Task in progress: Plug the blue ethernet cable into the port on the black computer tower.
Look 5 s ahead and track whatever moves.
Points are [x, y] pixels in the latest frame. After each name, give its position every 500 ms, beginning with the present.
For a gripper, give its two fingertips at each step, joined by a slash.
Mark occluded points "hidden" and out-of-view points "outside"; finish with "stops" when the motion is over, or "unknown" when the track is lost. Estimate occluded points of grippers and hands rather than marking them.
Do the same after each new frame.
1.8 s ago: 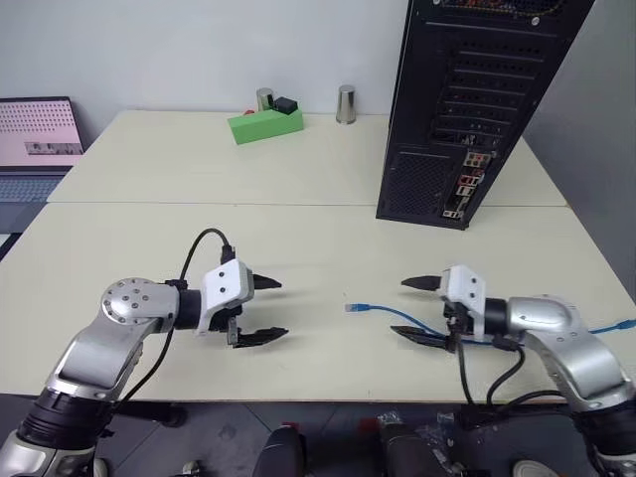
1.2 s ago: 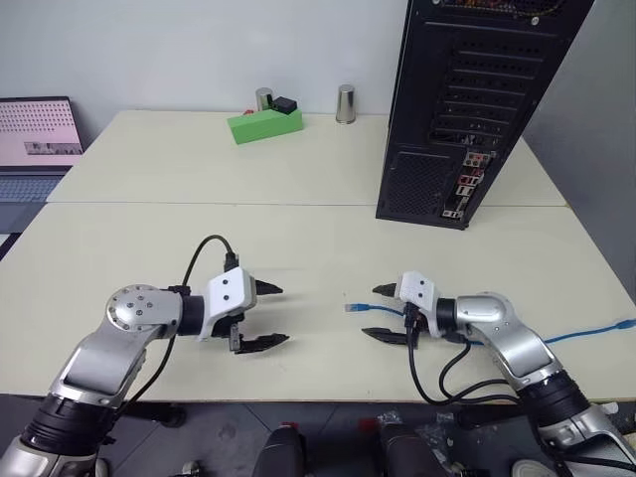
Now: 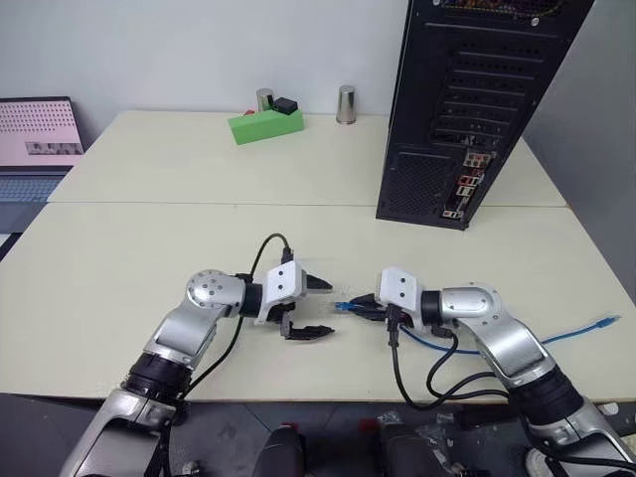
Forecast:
blue ethernet cable: [476, 347] [472, 348] [475, 351] [481, 352] [482, 352] [482, 352] [481, 353] [481, 354] [481, 355] [483, 358] [496, 335]
left gripper: [333, 287]/[335, 330] [339, 298]/[339, 319] [345, 301]/[346, 312] [357, 295]/[353, 306] [361, 291]/[354, 303] [361, 291]/[354, 303] [360, 291]/[353, 304] [360, 291]/[354, 305] [362, 291]/[355, 307] [359, 283]/[353, 307] [365, 236]/[375, 262]
right gripper: [349, 302]/[349, 310] [347, 303]/[347, 311] [361, 303]/[357, 322] [390, 295]/[382, 324] [369, 291]/[361, 309] [359, 293]/[355, 302] [362, 294]/[356, 304] [363, 295]/[355, 306] [363, 296]/[357, 304] [365, 297]/[362, 302] [418, 241]/[414, 246]

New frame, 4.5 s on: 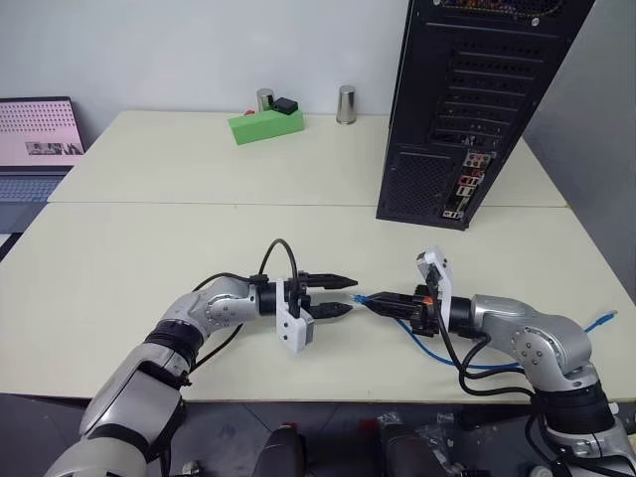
blue ethernet cable: [483, 358] [496, 335] [507, 316] [507, 314] [506, 310] [505, 308] [506, 309] [503, 307] [500, 304] [497, 301] [495, 299]
left gripper: [359, 283]/[353, 307] [365, 236]/[375, 262] [374, 196]/[397, 223] [382, 195]/[405, 221] [383, 195]/[406, 222] [384, 195]/[406, 222] [384, 196]/[405, 223] [386, 196]/[409, 222] [389, 196]/[412, 221] [391, 197]/[415, 221] [392, 197]/[417, 220]
right gripper: [365, 297]/[362, 302] [418, 241]/[414, 246] [466, 195]/[460, 201] [470, 190]/[464, 196] [468, 184]/[463, 190] [468, 183]/[462, 189] [470, 184]/[464, 190] [467, 181]/[461, 187] [464, 178]/[458, 184] [460, 175]/[454, 181] [458, 174]/[452, 180]

